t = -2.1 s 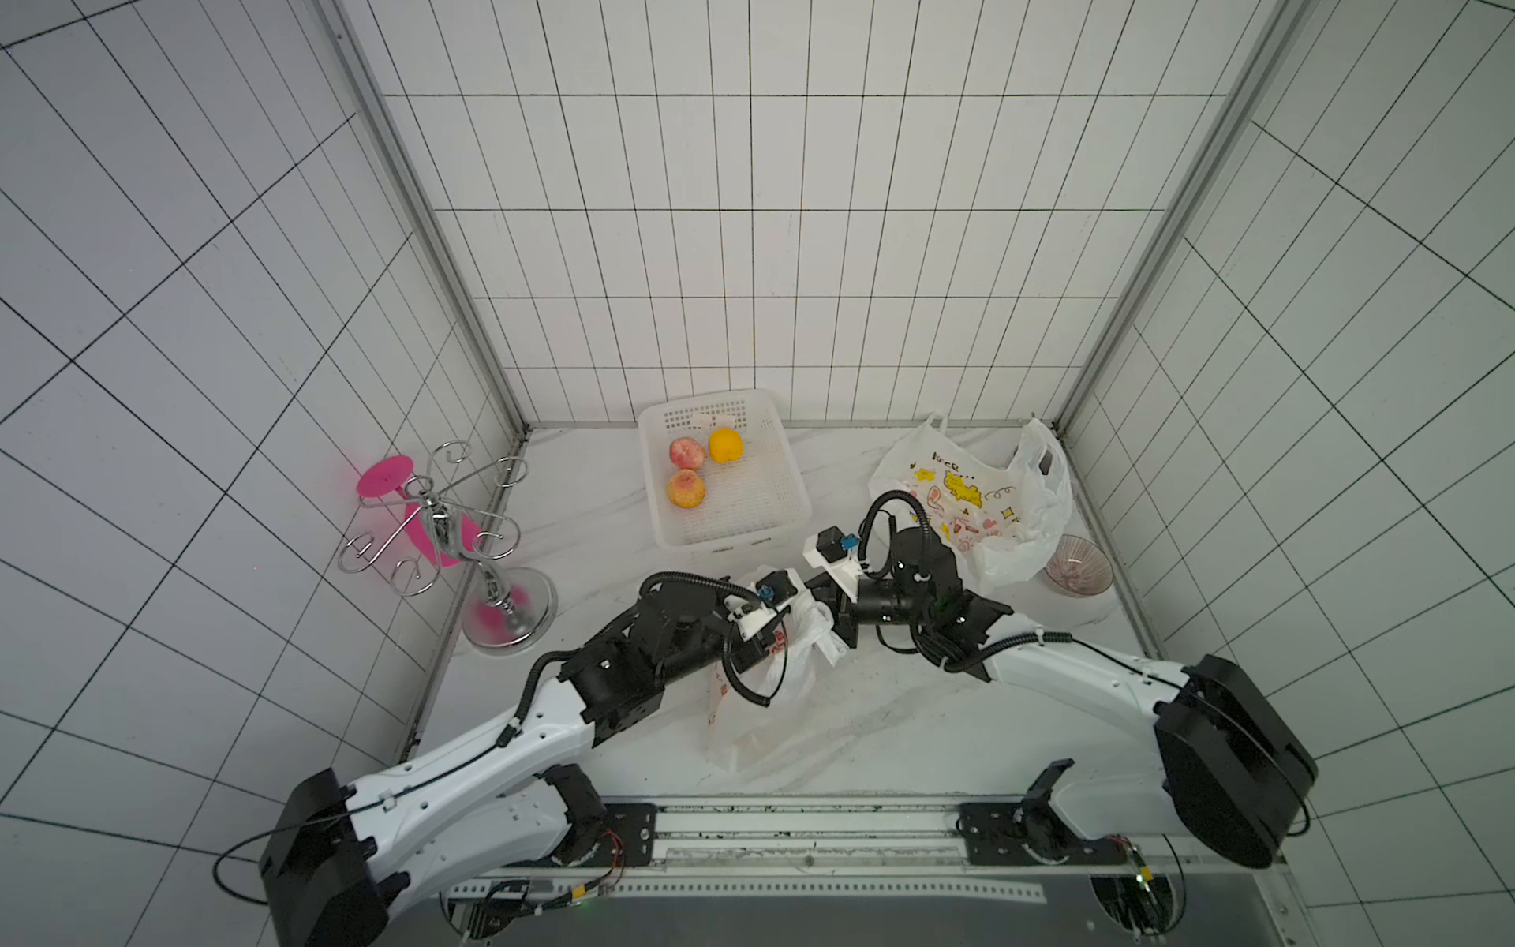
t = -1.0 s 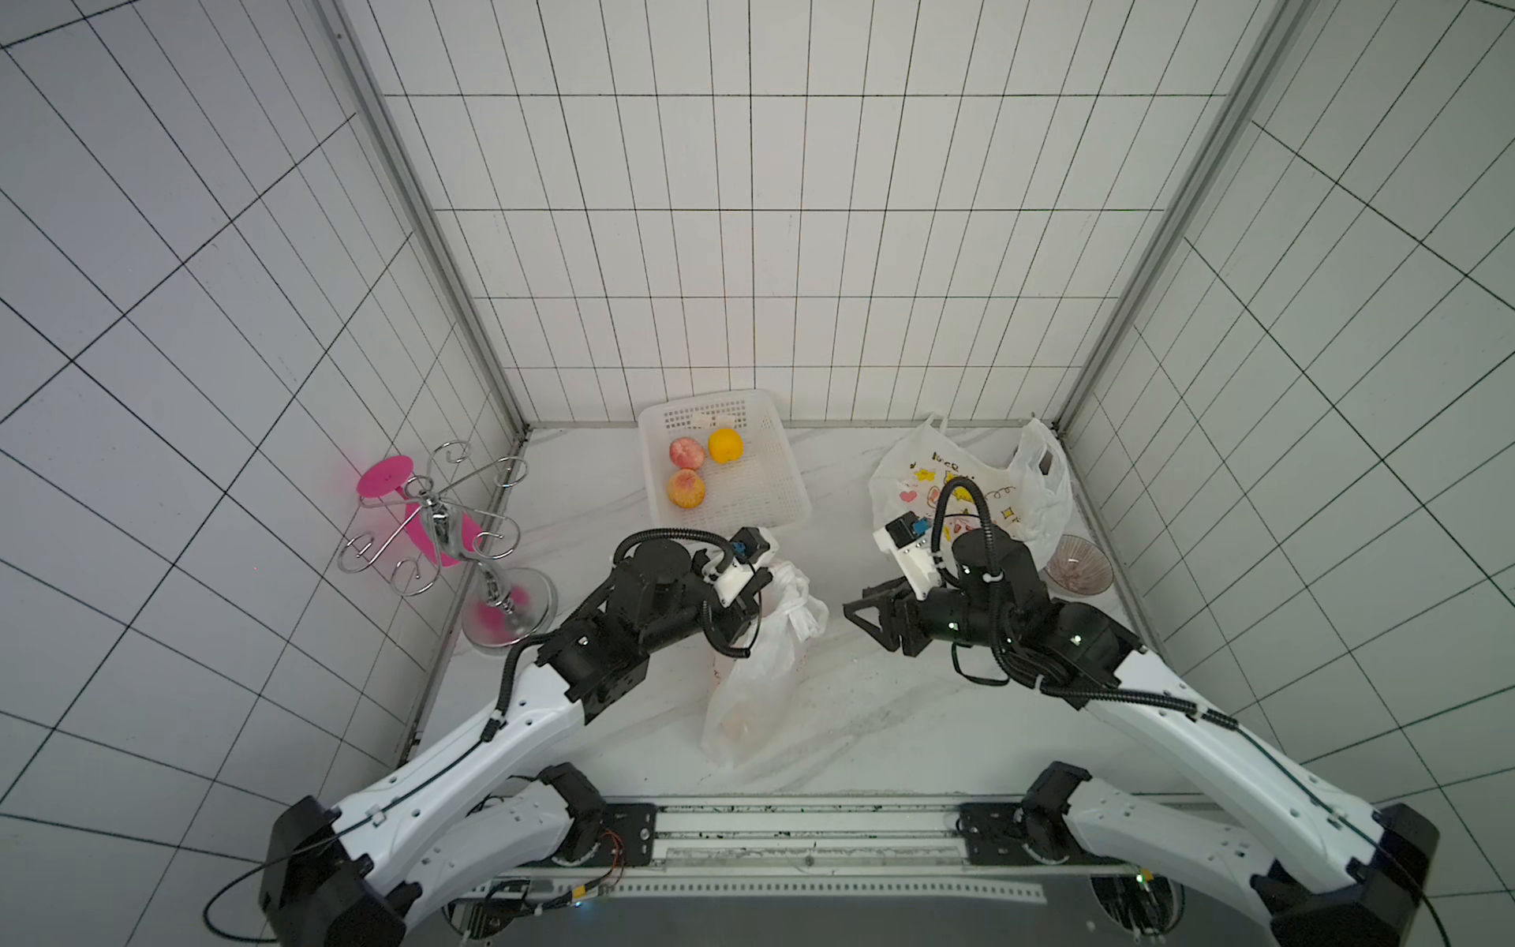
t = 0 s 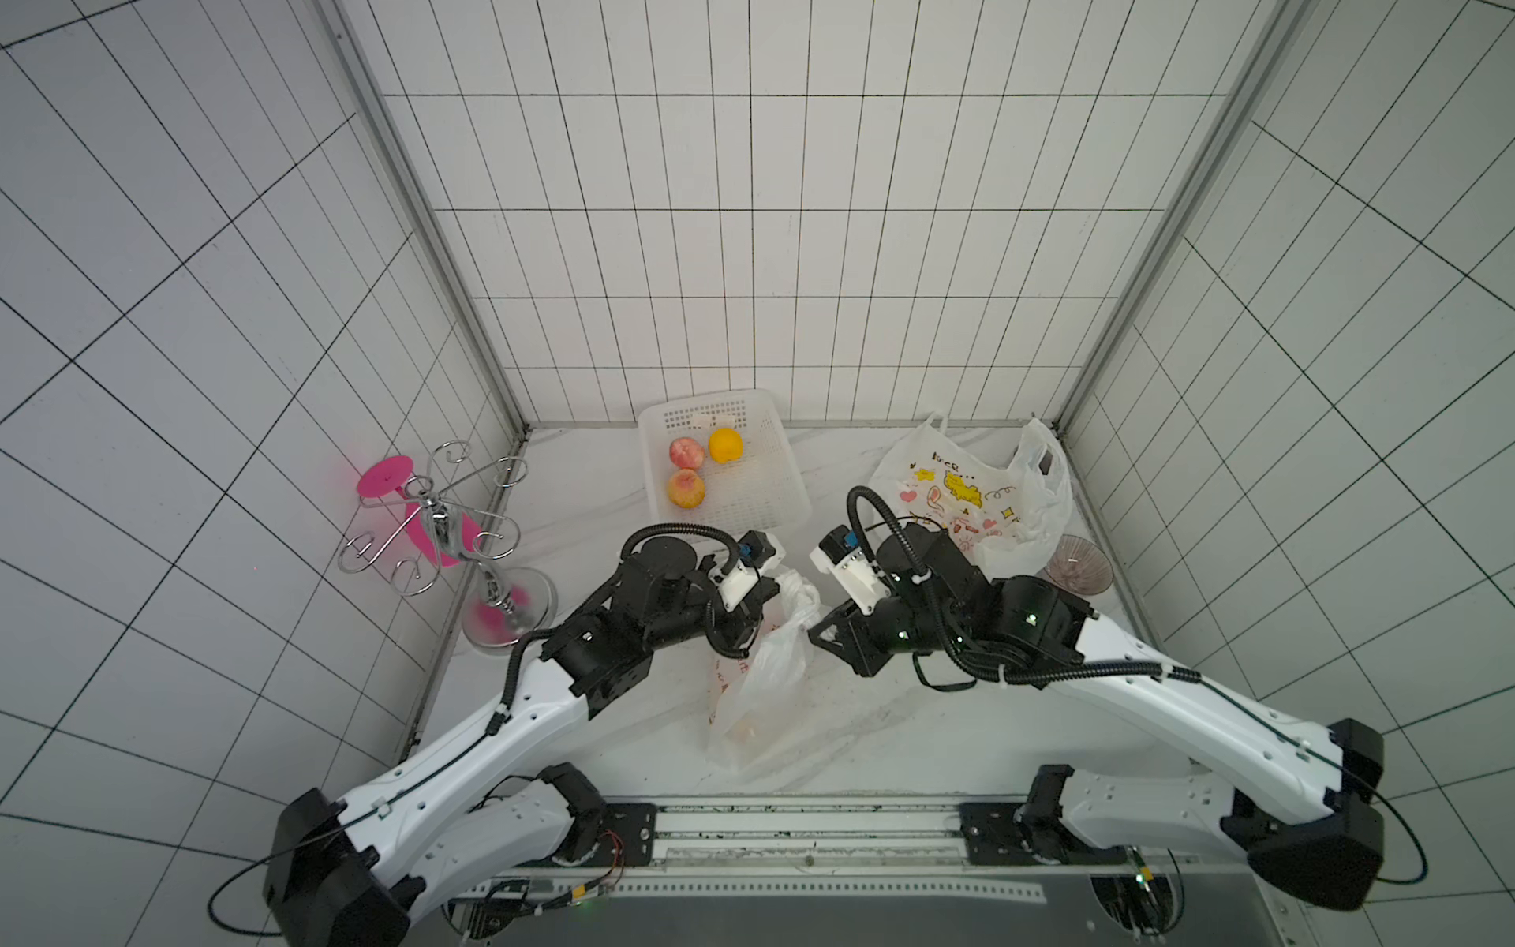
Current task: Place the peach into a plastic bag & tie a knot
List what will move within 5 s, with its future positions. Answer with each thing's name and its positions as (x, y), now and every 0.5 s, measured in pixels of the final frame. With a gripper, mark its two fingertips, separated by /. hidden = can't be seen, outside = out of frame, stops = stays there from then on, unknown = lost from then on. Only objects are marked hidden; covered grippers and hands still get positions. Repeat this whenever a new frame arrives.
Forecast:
white plastic bag with red lettering: (762, 665) (788, 642) (799, 625) (808, 622) (795, 628) (721, 633) (645, 631) (623, 627) stops
robot's left gripper: (782, 586)/(782, 586) (775, 584)/(775, 584) (769, 586)/(769, 586) (730, 585)/(730, 585) (706, 596)/(707, 597) (668, 488)/(717, 501) (641, 451)/(700, 460) (719, 460)/(765, 473) (781, 513)/(823, 531) (769, 511)/(811, 528) (711, 488)/(752, 496)
robot's right gripper: (809, 639)/(817, 633) (856, 590)/(857, 589) (873, 573)/(875, 573) (935, 591)/(936, 591) (927, 600)/(929, 600) (813, 648)/(819, 647) (712, 619)/(744, 619) (921, 526)/(975, 538) (1004, 520)/(1055, 549) (993, 522)/(994, 523) (939, 502)/(941, 503)

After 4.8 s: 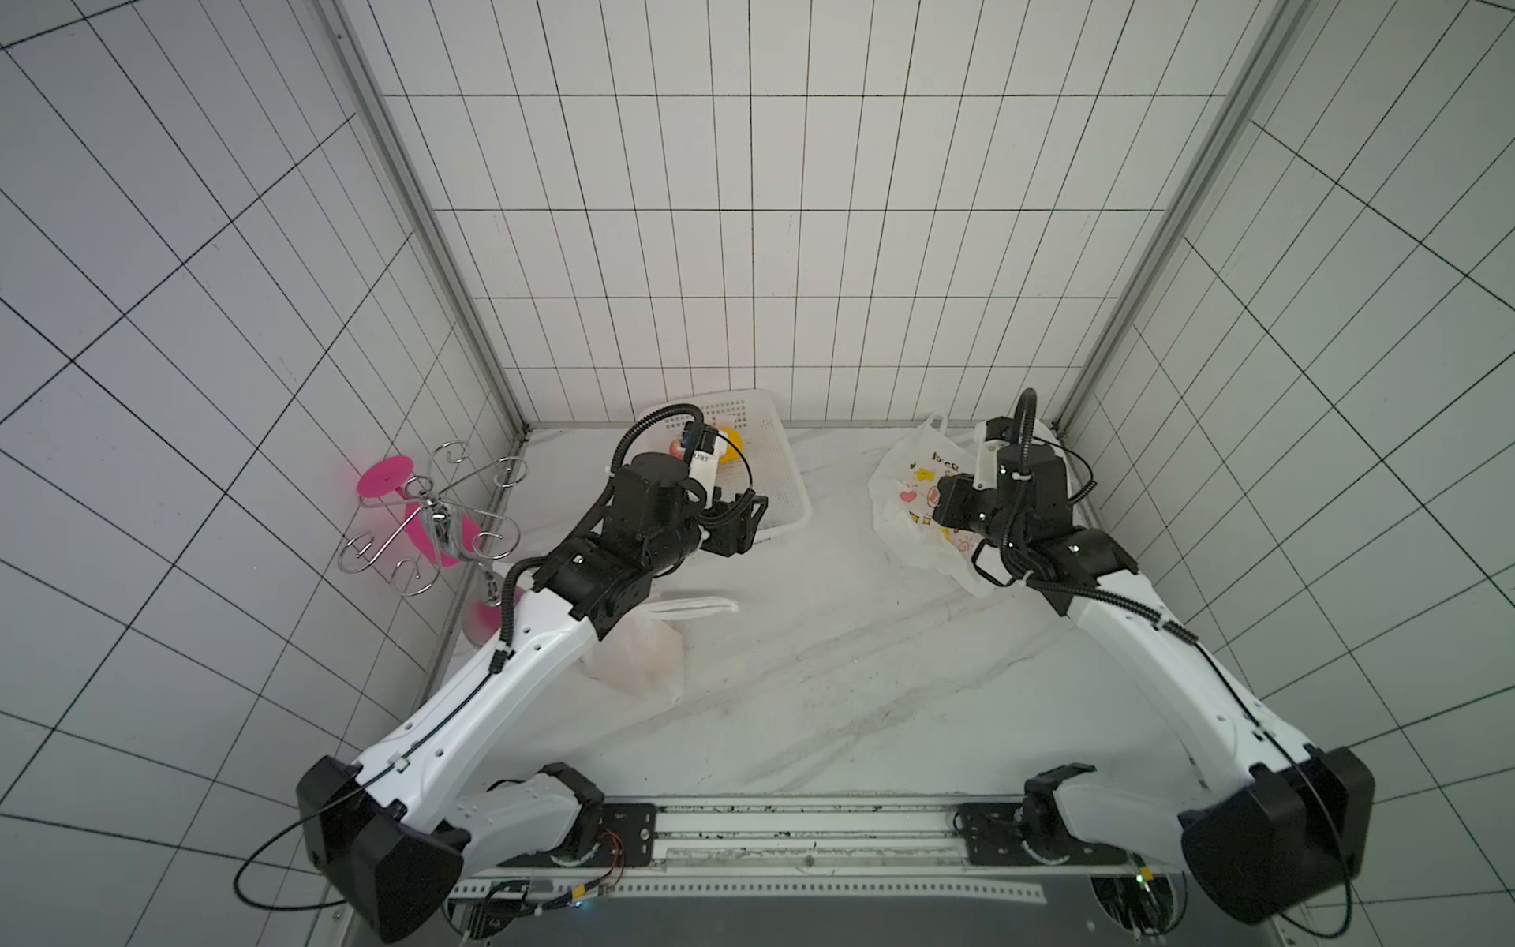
white plastic bag with yellow cartoon print: (966, 504) (966, 504) (964, 502) (952, 485) (905, 474) (831, 488) (821, 511) (817, 535) (819, 527) (810, 521) (810, 501)
robot's left gripper: (722, 493)/(765, 503) (747, 503)/(786, 514) (765, 516)/(803, 528) (746, 506)/(784, 516) (736, 447)/(779, 455) (711, 463)/(759, 467) (743, 446)/(781, 436) (766, 466)/(772, 465) (766, 421)/(766, 421) (791, 392)/(791, 392) (803, 415)/(803, 415)
robot's right gripper: (942, 484)/(944, 484) (987, 535)/(1029, 564) (995, 550)/(1024, 586) (976, 502)/(977, 503) (891, 542)/(893, 541) (861, 573)/(862, 572) (836, 603)/(837, 601) (808, 673)/(816, 653) (814, 663)/(834, 624) (836, 678)/(853, 636) (820, 594)/(837, 584)

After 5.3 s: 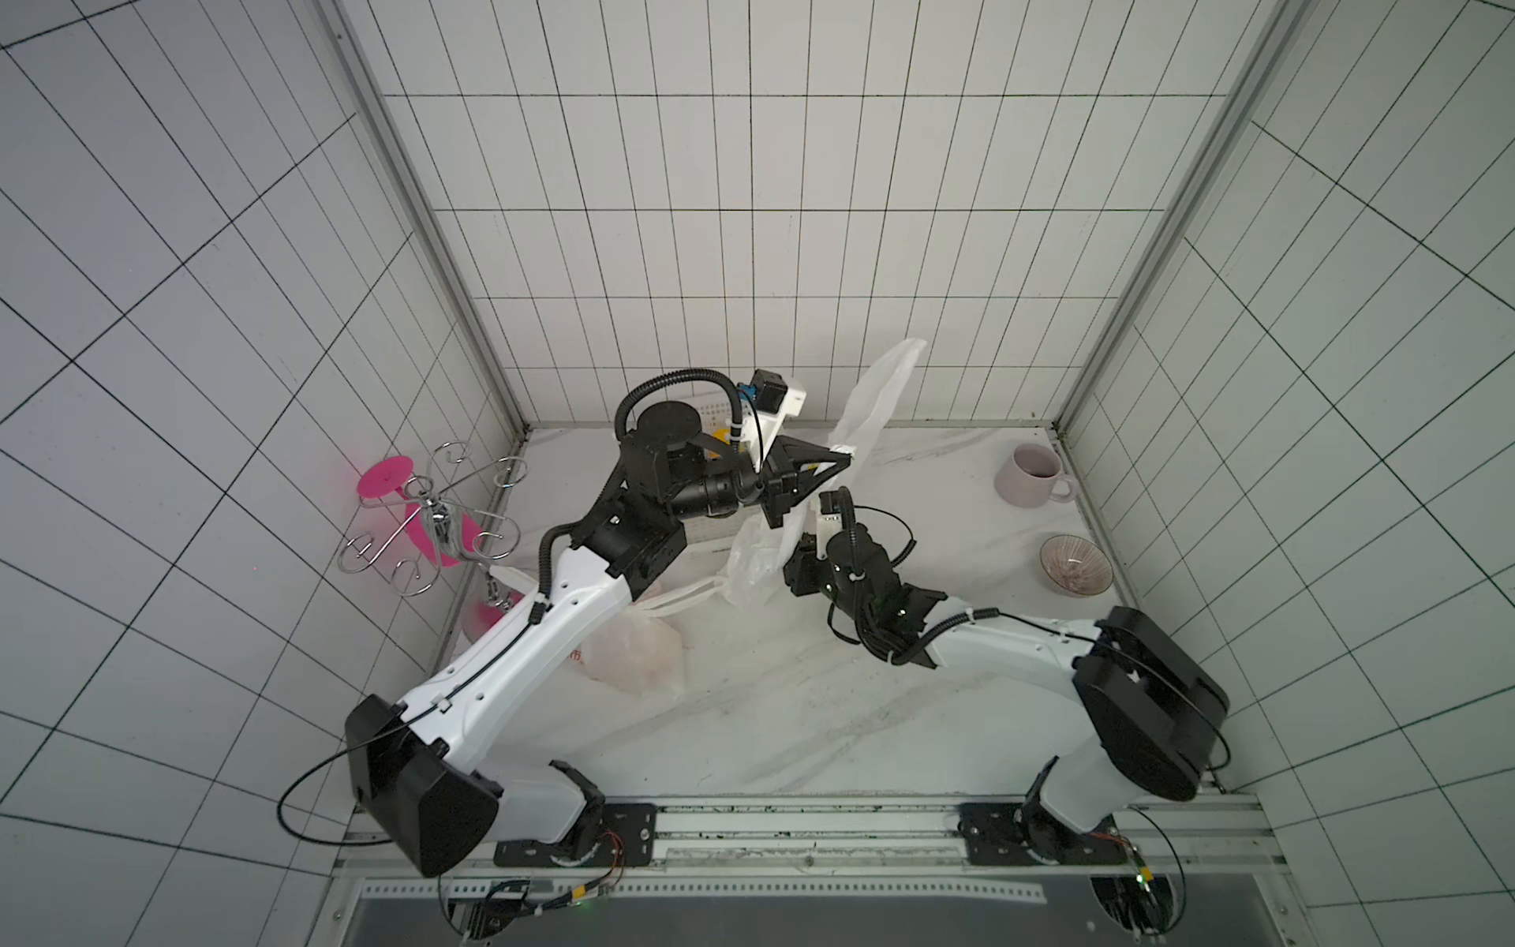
white plastic bag with yellow cartoon print: (812, 485) (817, 501) (819, 545) (814, 560) (815, 566) (804, 583) (817, 612) (825, 630) (814, 639) (810, 663) (811, 663)
white plastic basket: (722, 469) (722, 469) (722, 469) (722, 469) (722, 469) (722, 469) (722, 469) (722, 469) (722, 469) (761, 467) (783, 472)
orange-pink peach: hidden hidden hidden hidden hidden (686, 490) (686, 490) (687, 490) (689, 490) (734, 494) (762, 498)
yellow peach: (724, 445) (724, 445) (724, 445) (724, 445) (724, 445) (724, 445) (724, 445) (724, 445) (724, 445) (744, 442) (757, 448)
pink peach: hidden (686, 452) (686, 452) (686, 452) (686, 452) (686, 452) (686, 452) (686, 452) (686, 452) (715, 463) (732, 476)
robot's left gripper: (847, 458)/(847, 458) (755, 529)/(755, 529) (766, 533)/(766, 533) (778, 525)/(778, 525) (788, 520)/(788, 520) (759, 517)/(759, 517) (754, 561)/(754, 561) (723, 584)/(723, 584) (686, 571)/(686, 571) (681, 583)/(681, 583) (704, 578)/(704, 578)
robot's right gripper: (780, 541)/(804, 538) (813, 541)/(839, 538) (839, 564)/(851, 560) (805, 556)/(806, 555) (802, 582)/(804, 581) (860, 601)/(878, 601) (829, 620)/(857, 605) (733, 484)/(771, 483) (738, 494)/(777, 490) (828, 471)/(871, 470) (764, 484)/(806, 478)

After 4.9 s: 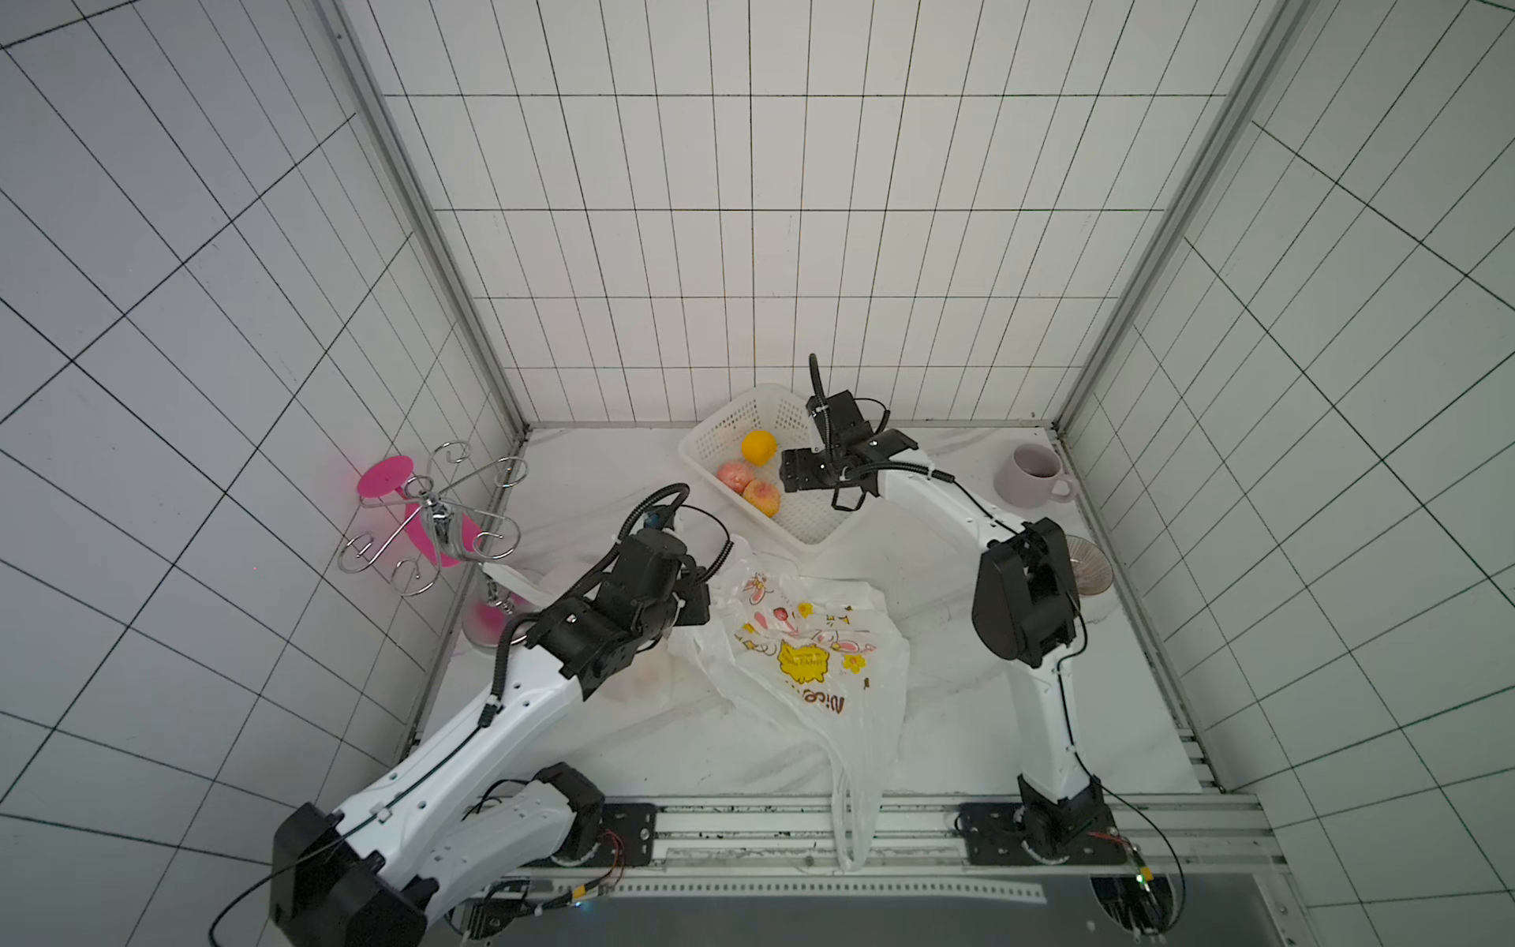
white plastic bag with yellow cartoon print: (810, 663) (817, 663) (819, 661) (821, 658) (837, 645) (858, 640) (864, 624) (830, 620) (823, 645) stops
orange-pink peach: (762, 500) (760, 492) (778, 463) (795, 433) (806, 514) (813, 585) (824, 612) (828, 627) (843, 663) hidden hidden
robot's left gripper: (699, 582)/(699, 582) (713, 576)/(713, 576) (719, 572)/(719, 572) (732, 544)/(732, 544) (762, 504)/(762, 504) (792, 537)/(792, 537) (819, 554)/(819, 554) (749, 517)/(749, 517) (750, 561)/(750, 561) (751, 580)/(751, 580) (734, 568)/(734, 568)
robot's right gripper: (783, 473)/(826, 470) (743, 495)/(783, 489) (756, 489)/(784, 485) (780, 453)/(810, 449) (808, 638)/(834, 616) (808, 625)/(834, 615) (813, 633)/(844, 624) (832, 668)/(879, 644) (801, 697)/(834, 671) (767, 530)/(799, 532) (742, 453)/(783, 453)

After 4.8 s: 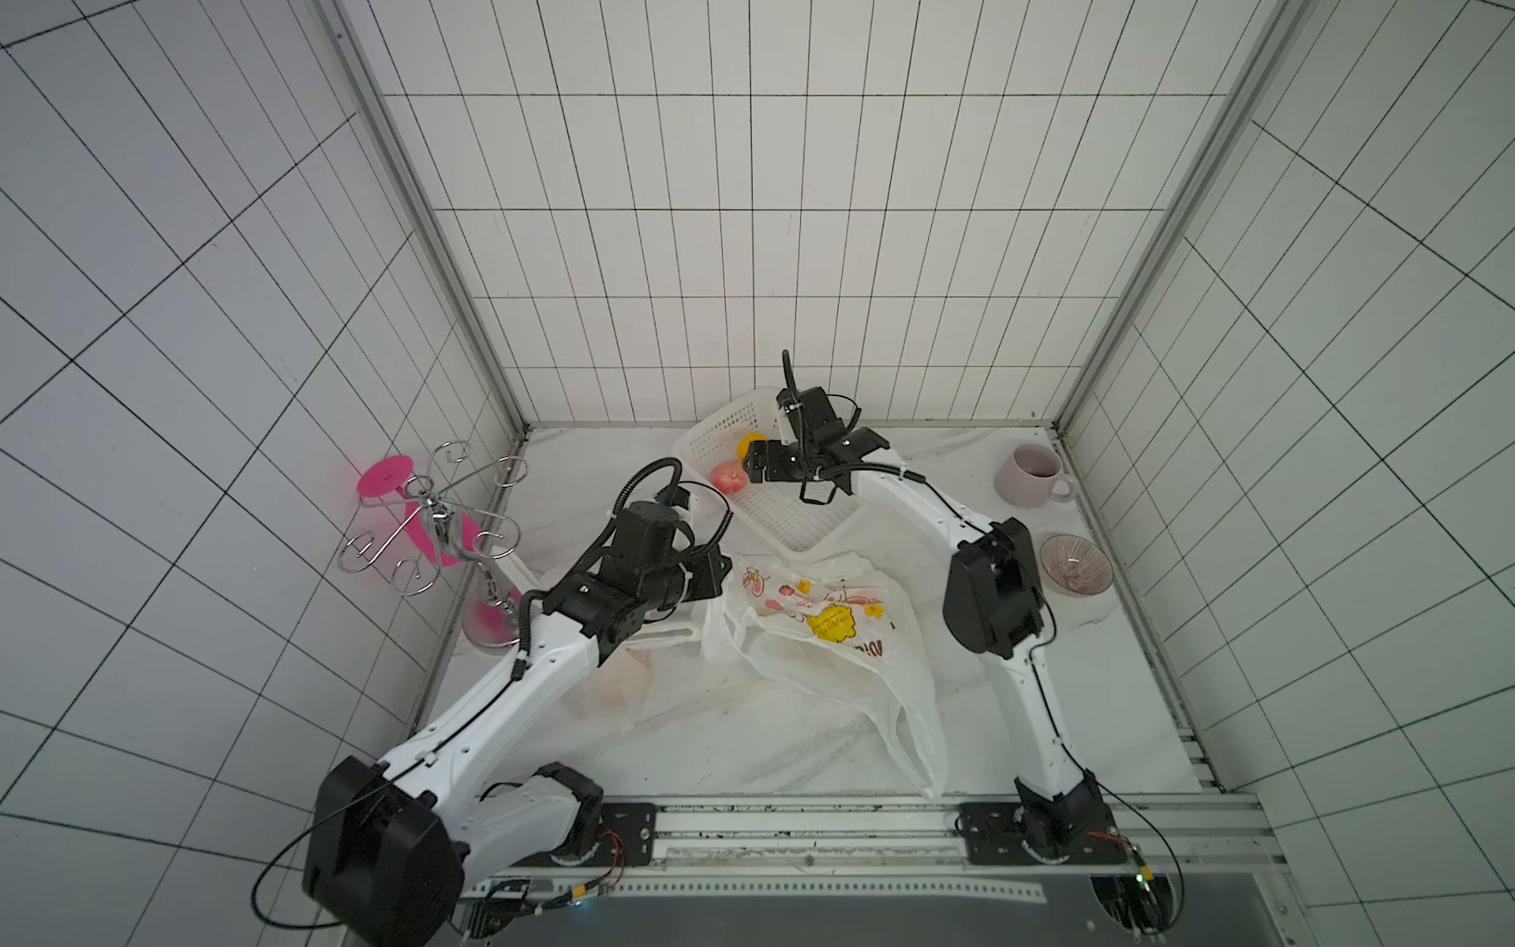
yellow peach: (755, 450) (755, 448) (755, 442) (767, 441) (796, 559) (843, 656) hidden (831, 658) (824, 662) stops
robot's left gripper: (730, 566)/(730, 566) (738, 579)/(738, 579) (737, 583)/(737, 583) (735, 577)/(735, 577) (752, 524)/(752, 524) (770, 518)/(770, 518) (792, 557)/(792, 557) (756, 562)/(756, 562) (708, 579)/(708, 579) stops
robot's right gripper: (748, 461)/(790, 462) (742, 456)/(777, 457) (747, 438)/(771, 440) (759, 423)/(782, 425) (791, 528)/(817, 520) (834, 656)/(860, 642) (808, 645)/(845, 625) (828, 601)/(873, 585) (748, 499)/(789, 495) (709, 476)/(744, 475) (713, 471)/(739, 470)

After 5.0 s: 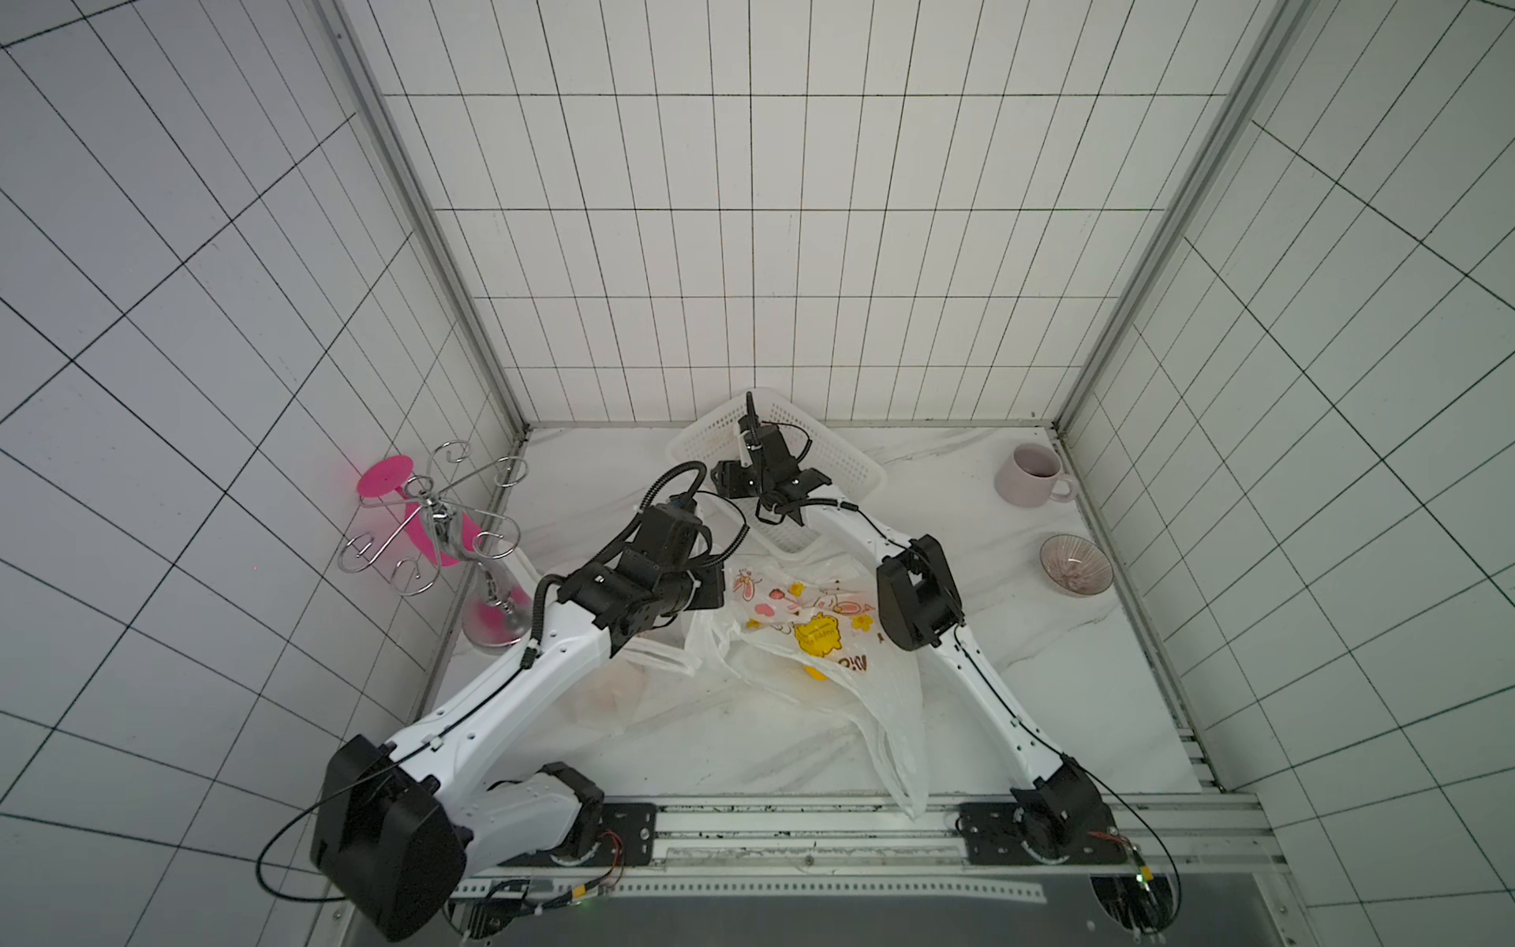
white plastic basket: (776, 471) (776, 469) (776, 469) (776, 469) (776, 467) (776, 466) (819, 481) (855, 478) stops
pink peach: (727, 476) (748, 450) (746, 443) (749, 439) (762, 441) (772, 443) (807, 452) (836, 452) (837, 446) (844, 425) (819, 557)
robot's left gripper: (717, 579)/(717, 579) (721, 578)/(721, 578) (725, 578)/(725, 578) (727, 580)/(727, 580) (728, 584)/(728, 584) (729, 581)/(729, 581) (726, 581)/(726, 581) (725, 582)/(725, 582) (727, 584)/(727, 584) (739, 557)/(739, 557) (764, 528)/(764, 528)
robot's right gripper: (712, 472)/(740, 470) (736, 443)/(753, 442) (735, 461)/(772, 457) (745, 454)/(779, 453) (750, 445)/(780, 447) (787, 448)/(818, 457) (854, 478)/(890, 485) (840, 468)/(885, 472) (818, 448)/(854, 453) (830, 425)/(860, 429) (806, 594)/(833, 581)

